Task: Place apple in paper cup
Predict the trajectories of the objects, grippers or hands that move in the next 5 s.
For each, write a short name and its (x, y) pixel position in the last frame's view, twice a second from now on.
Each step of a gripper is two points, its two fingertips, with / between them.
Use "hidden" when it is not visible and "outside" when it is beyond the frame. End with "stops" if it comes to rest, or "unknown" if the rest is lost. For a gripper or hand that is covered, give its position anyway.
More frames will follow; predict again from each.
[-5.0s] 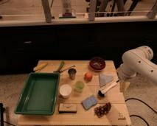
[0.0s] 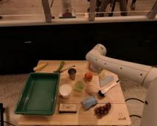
robot's right gripper: (103, 80)/(92, 69) (103, 79)/(91, 69) (102, 78)/(90, 69) (102, 77)/(90, 68) (100, 77)/(88, 68) (98, 78)/(85, 70) (97, 80)/(85, 72) (96, 80)/(84, 73) (95, 81)/(84, 73) (92, 79)/(87, 76) (90, 77)/(89, 77)

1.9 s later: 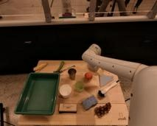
red apple: (88, 77) (88, 77) (88, 77) (88, 77) (88, 77) (88, 77) (89, 77) (88, 77) (87, 77) (85, 77) (84, 78)
robot's right gripper: (101, 76)/(89, 68) (98, 77)/(85, 69) (97, 79)/(85, 71) (96, 80)/(84, 73) (96, 81)/(84, 73) (93, 80)/(86, 75) (90, 77)/(89, 77) (90, 77)/(89, 76) (90, 74)/(90, 74) (91, 73)/(90, 72) (89, 72)/(88, 71)

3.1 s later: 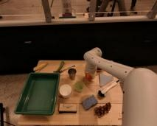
red apple: (89, 77) (88, 77) (86, 77) (85, 77) (84, 78) (83, 78) (81, 78) (80, 78) (79, 79) (78, 79) (76, 79)
robot's right gripper: (90, 77)/(89, 77) (90, 76)/(89, 76) (91, 74)/(90, 73) (90, 73)/(89, 72) (89, 71)/(88, 71) (87, 73)/(86, 73) (83, 74)/(82, 73) (80, 75)/(79, 74) (78, 75)/(77, 75) (77, 77)/(76, 77) (75, 79)/(74, 79)

